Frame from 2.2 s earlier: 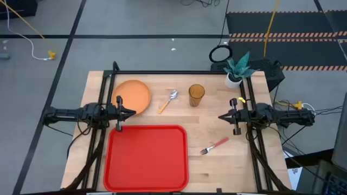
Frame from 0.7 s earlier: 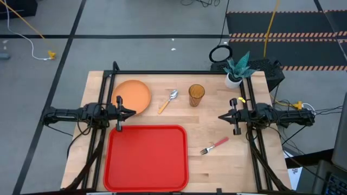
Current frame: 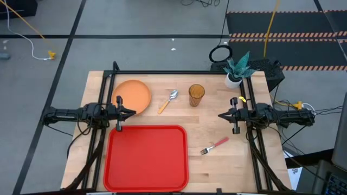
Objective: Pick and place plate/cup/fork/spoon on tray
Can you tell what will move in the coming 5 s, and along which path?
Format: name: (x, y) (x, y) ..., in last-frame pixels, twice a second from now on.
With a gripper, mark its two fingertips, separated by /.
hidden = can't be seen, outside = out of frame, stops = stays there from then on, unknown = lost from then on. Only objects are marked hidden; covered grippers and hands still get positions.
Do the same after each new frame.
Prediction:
robot's left gripper: (136, 112)/(136, 114) (136, 112)/(136, 114) (136, 112)/(136, 114) (136, 112)/(136, 113) (136, 112)/(136, 113) (136, 112)/(136, 113) (132, 106)/(132, 107) (132, 99)/(132, 100) (151, 110)/(151, 111) (154, 110)/(154, 111) (154, 110)/(154, 111)
robot's right gripper: (218, 116)/(218, 116) (218, 116)/(218, 116) (219, 115)/(219, 115) (235, 106)/(235, 106) (236, 97)/(236, 97) (225, 93)/(225, 93) (210, 98)/(210, 98) (197, 104)/(197, 104) (194, 102)/(194, 102) (195, 101)/(196, 97) (196, 100)/(197, 95)

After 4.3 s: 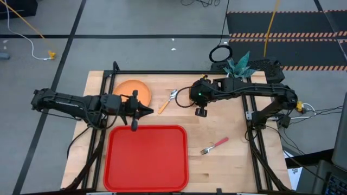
amber translucent cup: hidden hidden hidden (197, 98) (188, 112) (181, 128) (180, 128) (179, 129) (178, 130) stops
robot's right gripper: (194, 101)/(195, 99) (196, 100)/(197, 95) (198, 100)/(198, 96) (198, 105)/(198, 105) (192, 122)/(192, 122) (183, 135)/(183, 135) (179, 138)/(179, 138) (180, 136)/(180, 136) (179, 137)/(179, 136) (178, 138)/(178, 135) (177, 142)/(177, 135)

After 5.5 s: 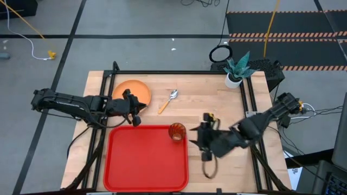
orange plate: (131, 97) (131, 97) (131, 97) (131, 98) (135, 106) (141, 131) (145, 152) (150, 155) stops
robot's left gripper: (146, 105)/(146, 106) (134, 113)/(136, 117) (134, 113)/(136, 118) (136, 114)/(136, 114) (141, 118)/(141, 118) (134, 152)/(134, 152) (135, 173)/(135, 173) (140, 176)/(140, 176) (141, 176)/(141, 177) (143, 175)/(142, 178) (137, 168)/(136, 172)
robot's right gripper: (191, 139)/(191, 130) (199, 146)/(200, 138) (202, 146)/(202, 138) (200, 145)/(200, 136) (200, 145)/(200, 136) (200, 145)/(200, 136) (200, 145)/(200, 136) (199, 143)/(199, 135) (199, 143)/(199, 135) (199, 143)/(199, 135) (206, 153)/(205, 145)

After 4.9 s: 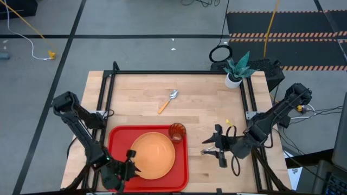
fork with pink handle: (215, 146) (215, 146) (215, 146) (215, 146) (215, 147) (213, 145) (210, 143) (208, 142) (209, 142) stops
robot's left gripper: (140, 172)/(139, 176) (133, 155)/(132, 159) (135, 154)/(135, 158) (138, 151)/(139, 154) (141, 150)/(141, 154) (142, 148)/(142, 152) (147, 148)/(147, 152) (153, 145)/(153, 149) (155, 140)/(156, 143) stops
robot's right gripper: (203, 152)/(203, 143) (212, 155)/(211, 148) (214, 151)/(213, 144) (214, 149)/(213, 143) (215, 147)/(214, 146) (213, 147)/(213, 147) (207, 139)/(207, 139) (205, 145)/(205, 145) stops

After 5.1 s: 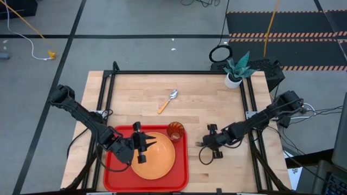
fork with pink handle: (211, 144) (205, 150) (190, 173) (190, 173) (190, 173) (191, 171) (195, 161) (196, 152) (193, 146) (190, 143) (186, 140)
robot's left gripper: (156, 138)/(157, 141) (156, 137)/(157, 141) (156, 138)/(157, 141) (157, 138)/(158, 142) (157, 139)/(158, 143) (157, 139)/(158, 143) (157, 139)/(158, 143) (162, 144)/(162, 148) (173, 149)/(172, 154) (178, 140)/(177, 144) (185, 134)/(185, 144)
robot's right gripper: (206, 144)/(206, 144) (204, 142)/(204, 141) (202, 147)/(202, 147) (192, 160)/(192, 157) (190, 159)/(191, 155) (193, 156)/(194, 154) (196, 153)/(196, 153) (190, 141)/(190, 141) (187, 135)/(187, 135) (184, 133)/(184, 133) (181, 131)/(181, 131)

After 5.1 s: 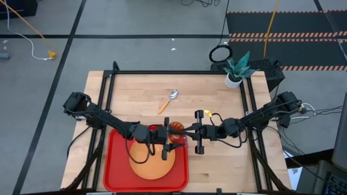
fork with pink handle: (185, 139) (184, 138) (176, 140) (165, 148) (168, 148) (169, 147) (173, 142) (176, 136) (177, 135) (174, 135) (174, 141)
robot's left gripper: (186, 134)/(186, 144) (186, 137)/(186, 139) (179, 141)/(179, 142) (171, 148)/(171, 148) (174, 148)/(174, 148) (175, 148)/(175, 148) (175, 142)/(174, 150) (174, 135)/(174, 144) (181, 134)/(182, 142) (184, 136)/(184, 141) (180, 151)/(179, 153)
robot's right gripper: (180, 130)/(180, 130) (179, 130)/(179, 130) (181, 135)/(181, 131) (176, 146)/(175, 139) (174, 149)/(172, 143) (170, 147)/(170, 146) (171, 144)/(171, 143) (179, 132)/(179, 131) (178, 134)/(178, 134) (176, 134)/(176, 133) (178, 147)/(177, 143)

